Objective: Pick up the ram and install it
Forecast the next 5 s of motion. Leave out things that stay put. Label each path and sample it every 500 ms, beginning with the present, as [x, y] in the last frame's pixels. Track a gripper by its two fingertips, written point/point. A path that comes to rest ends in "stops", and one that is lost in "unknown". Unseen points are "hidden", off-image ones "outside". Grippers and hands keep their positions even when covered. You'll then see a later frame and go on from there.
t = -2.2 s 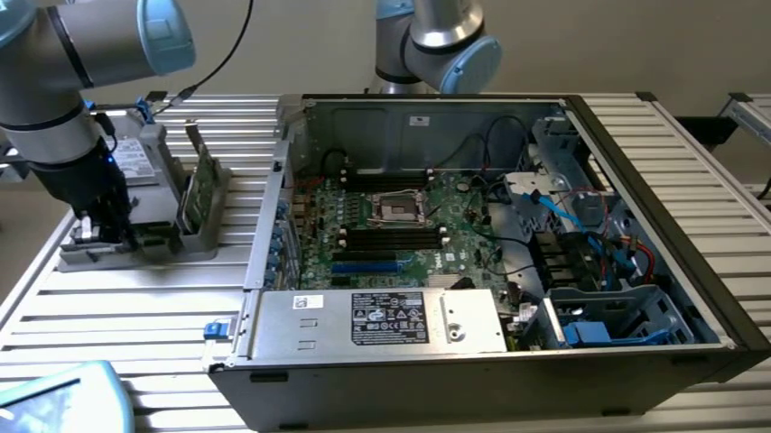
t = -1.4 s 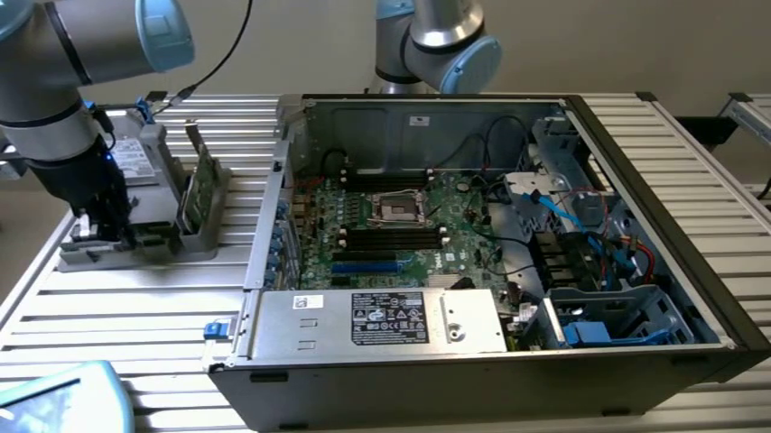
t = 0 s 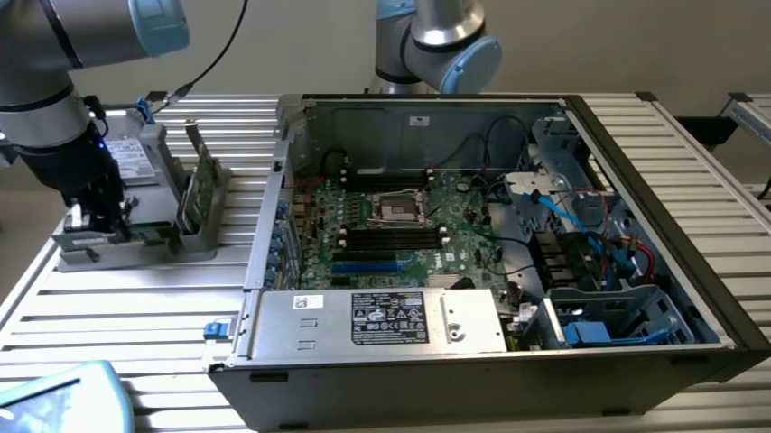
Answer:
green RAM stick: [112, 237] [110, 226] [108, 215] [107, 204] [105, 192] [109, 180] [114, 168] [123, 158] [131, 148] [143, 137] [160, 126]
gripper: [121, 237]/[120, 239] [115, 228]/[114, 230] [116, 216]/[116, 218] [120, 204]/[119, 206] [121, 191]/[121, 193] [124, 179]/[123, 181] [132, 169]/[131, 171] [140, 159]/[139, 161] [149, 148]/[149, 150] [164, 139]/[163, 141] [180, 128]/[180, 130]

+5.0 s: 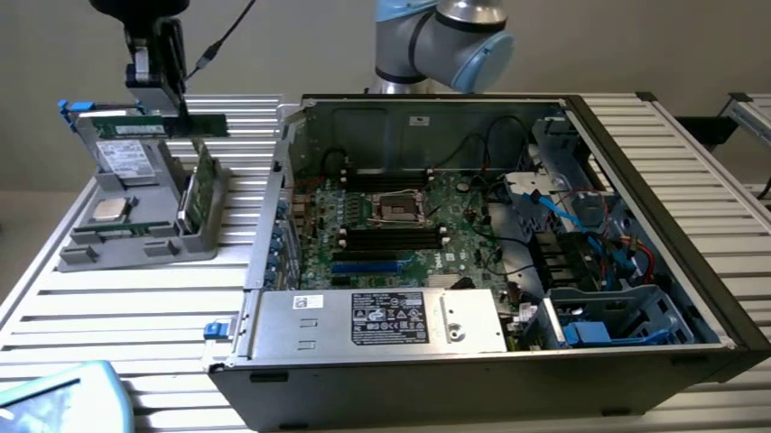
green RAM stick: [160, 126] [177, 116] [195, 107] [217, 103] [239, 98] [261, 95] [284, 93] [307, 90] [325, 89] [340, 88] [356, 87]
gripper: [180, 128]/[180, 130] [198, 117]/[197, 119] [217, 109]/[216, 111] [237, 103]/[237, 105] [259, 100]/[259, 102] [281, 98]/[281, 100] [303, 94]/[303, 96] [326, 91]/[326, 93] [349, 88]/[349, 90] [371, 86]/[372, 88] [389, 86]/[390, 88]

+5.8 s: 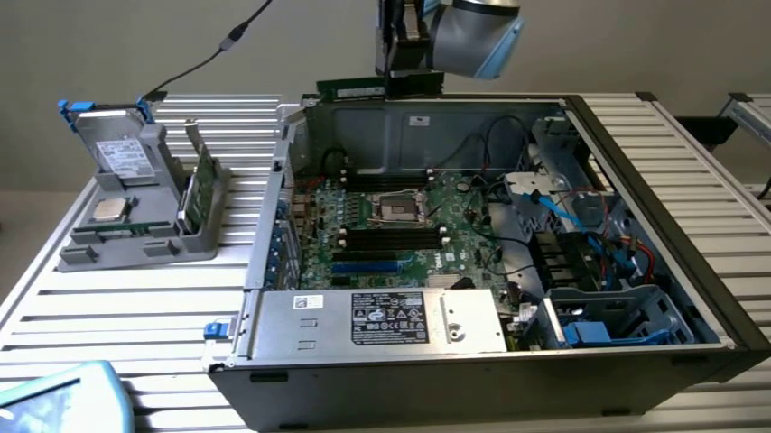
green RAM stick: [381, 87] [384, 89] [390, 91] [397, 97] [401, 101] [402, 105] [400, 108] [405, 111] [407, 115] stops
gripper: [396, 89]/[396, 91] [398, 91]/[399, 93] [405, 93]/[405, 95] [412, 97]/[412, 99] [416, 103]/[416, 105] [416, 107]/[416, 110] [412, 110]/[412, 112] [416, 113]/[416, 115] [423, 118]/[423, 120] [420, 122]/[420, 124] [419, 124]/[419, 126]

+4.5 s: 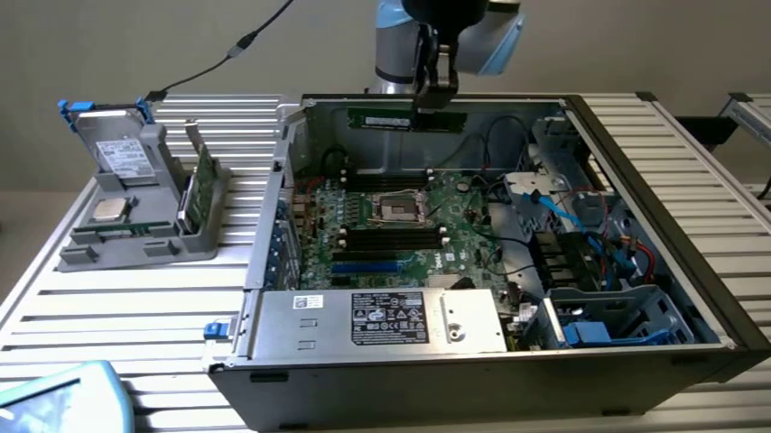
green RAM stick: [407, 120] [407, 121] [406, 122] [406, 123] [405, 127] [405, 131] [402, 138] [400, 145] [398, 152] [398, 158] [397, 163]
gripper: [420, 122]/[420, 124] [419, 124]/[419, 126] [419, 124]/[419, 126] [419, 124]/[419, 126] [419, 125]/[419, 127] [418, 132]/[418, 134] [415, 138]/[416, 140] [413, 145]/[414, 147] [411, 151]/[412, 154] [411, 157]/[411, 159] [410, 163]/[411, 165]

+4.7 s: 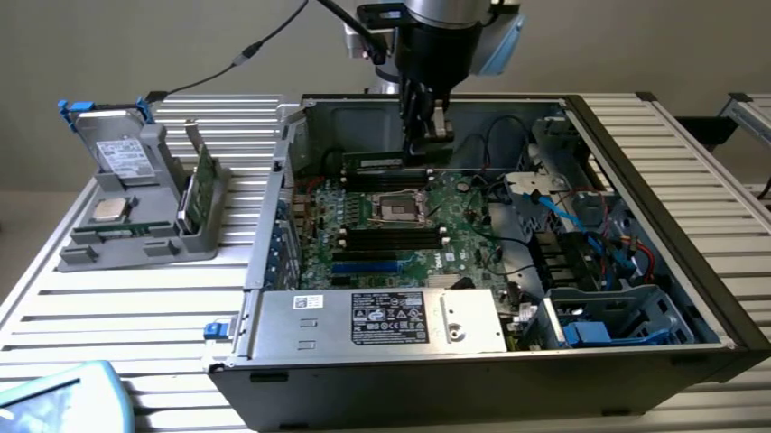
green RAM stick: [398, 160] [397, 165] [396, 171] [396, 177] [396, 183] [397, 186] [398, 189] [398, 191] [398, 194] [398, 199] [398, 203]
gripper: [410, 160]/[411, 162] [410, 165]/[411, 167] [409, 170]/[410, 173] [409, 176]/[410, 178] [409, 182]/[409, 184] [408, 186]/[409, 188] [409, 189]/[409, 191] [409, 191]/[410, 193] [410, 195]/[410, 197] [413, 199]/[413, 201] [413, 203]/[414, 205]

